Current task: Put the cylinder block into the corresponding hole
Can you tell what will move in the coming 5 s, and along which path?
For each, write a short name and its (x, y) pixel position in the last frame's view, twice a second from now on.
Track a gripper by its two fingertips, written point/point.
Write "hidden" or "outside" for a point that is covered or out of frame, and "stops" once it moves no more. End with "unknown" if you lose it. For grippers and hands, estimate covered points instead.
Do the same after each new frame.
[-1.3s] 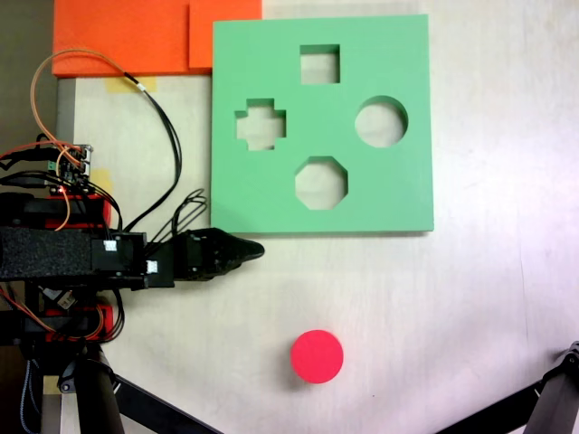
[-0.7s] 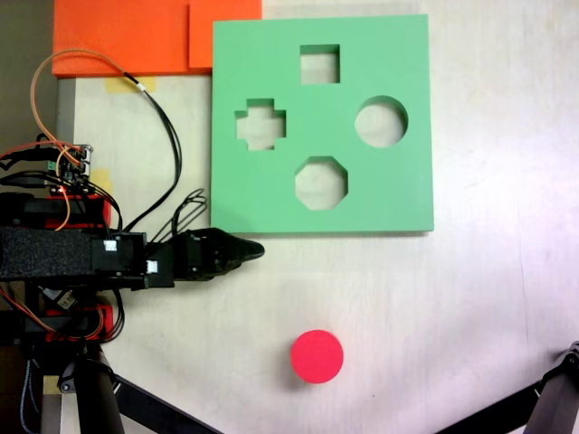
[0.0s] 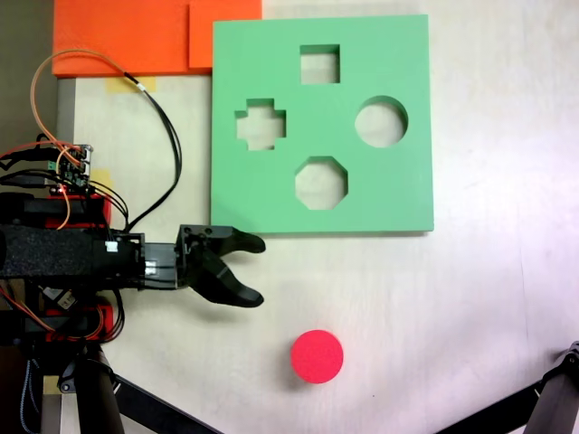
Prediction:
red cylinder block: (317, 356) (317, 356) (317, 356) (318, 356) (320, 356) (322, 355) (329, 327) (341, 257) (353, 186) (366, 132) (379, 109)
black robot gripper: (264, 246)/(262, 300) (272, 255)/(249, 327) (279, 263)/(240, 346) (293, 277)/(252, 356) (318, 296)/(276, 370) (343, 315)/(300, 384) (358, 297)/(323, 363) (359, 225)/(346, 290) (361, 152)/(368, 217) (367, 97)/(388, 160) (377, 74)/(402, 133)

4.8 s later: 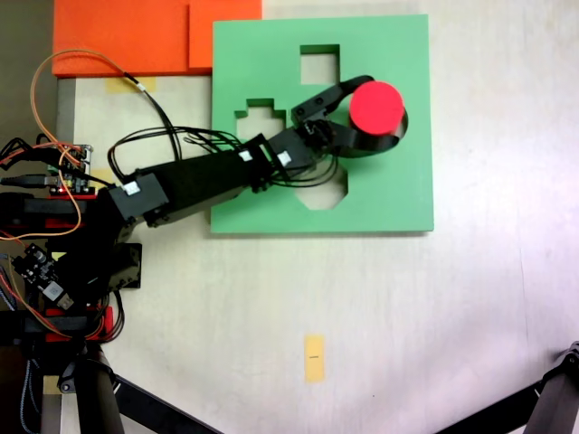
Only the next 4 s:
red cylinder block: (375, 114) (385, 100) (385, 106) (385, 111) stops
black robot gripper: (374, 79)/(398, 139) (382, 66)/(409, 123) (382, 72)/(408, 129) (382, 78)/(407, 135) (368, 98)/(392, 148) (334, 138)/(355, 170) (309, 181)/(323, 202) (286, 226)/(293, 236) (262, 270)/(263, 269)

